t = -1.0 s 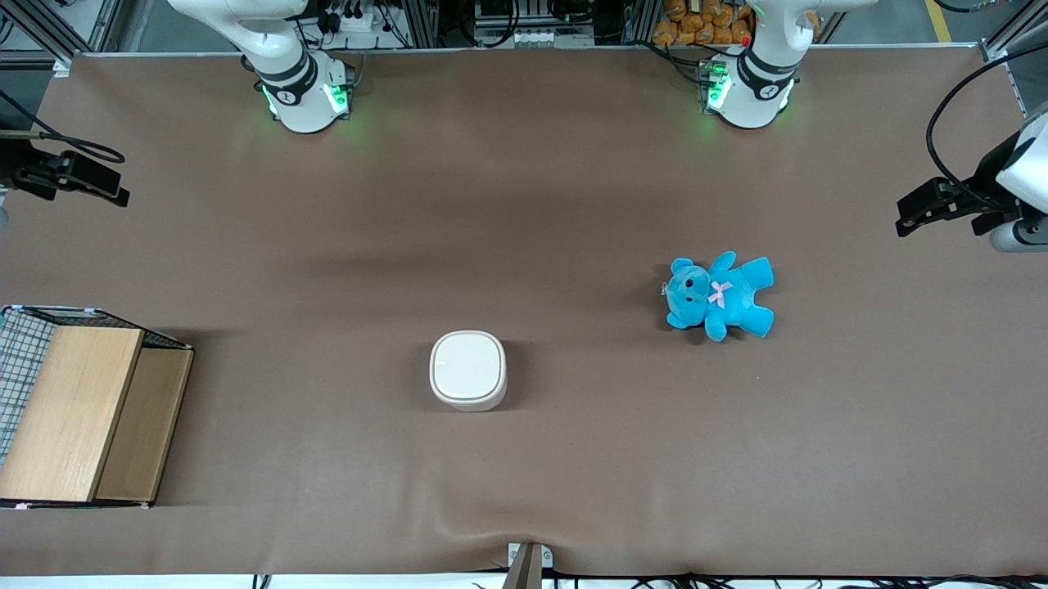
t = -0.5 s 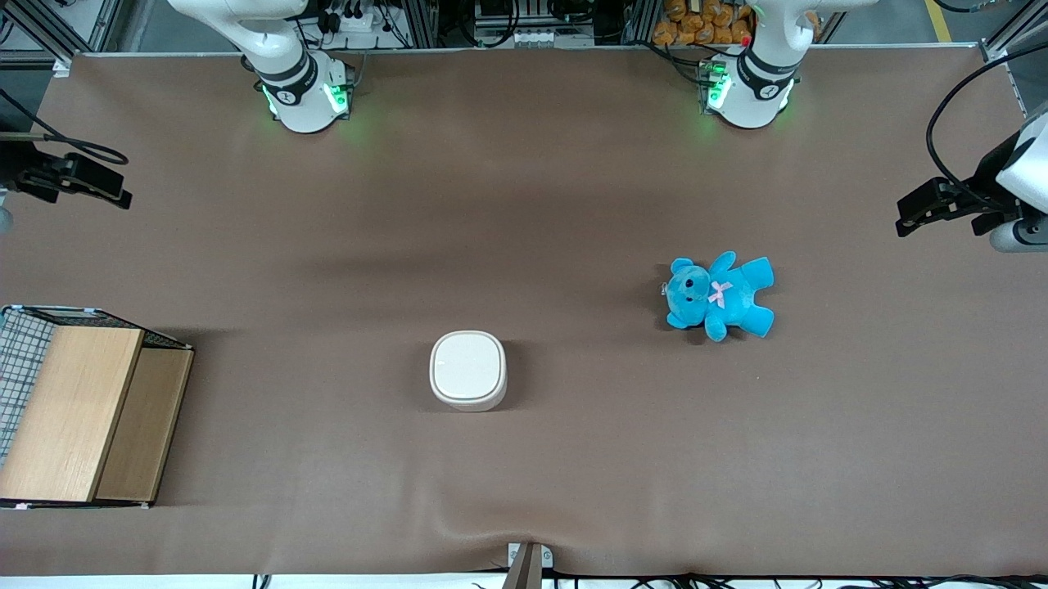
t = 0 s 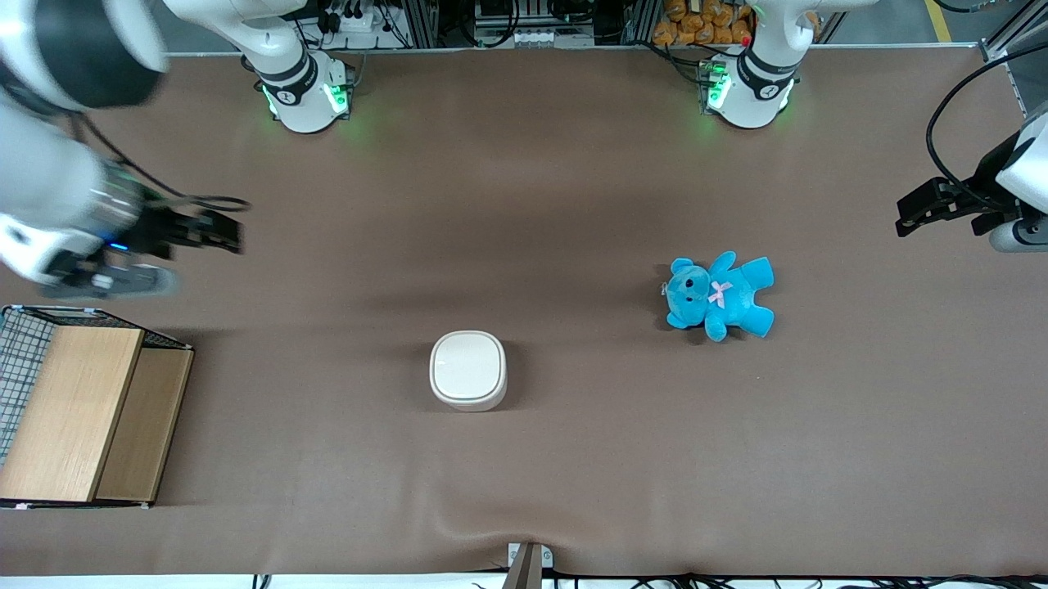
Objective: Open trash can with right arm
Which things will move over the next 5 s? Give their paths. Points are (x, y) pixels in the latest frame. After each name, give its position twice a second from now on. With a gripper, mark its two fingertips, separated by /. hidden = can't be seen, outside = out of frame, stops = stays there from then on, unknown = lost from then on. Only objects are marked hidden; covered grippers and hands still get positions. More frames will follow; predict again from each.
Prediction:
gripper: (173, 253)/(236, 247) (306, 300)/(356, 293) (402, 331)/(406, 330) (441, 347)/(441, 347) (450, 351)/(450, 351) (450, 352)/(451, 352) (450, 353)/(451, 353) (416, 329)/(417, 329) (274, 316)/(275, 316) (102, 263)/(145, 261) (36, 177)/(103, 179)

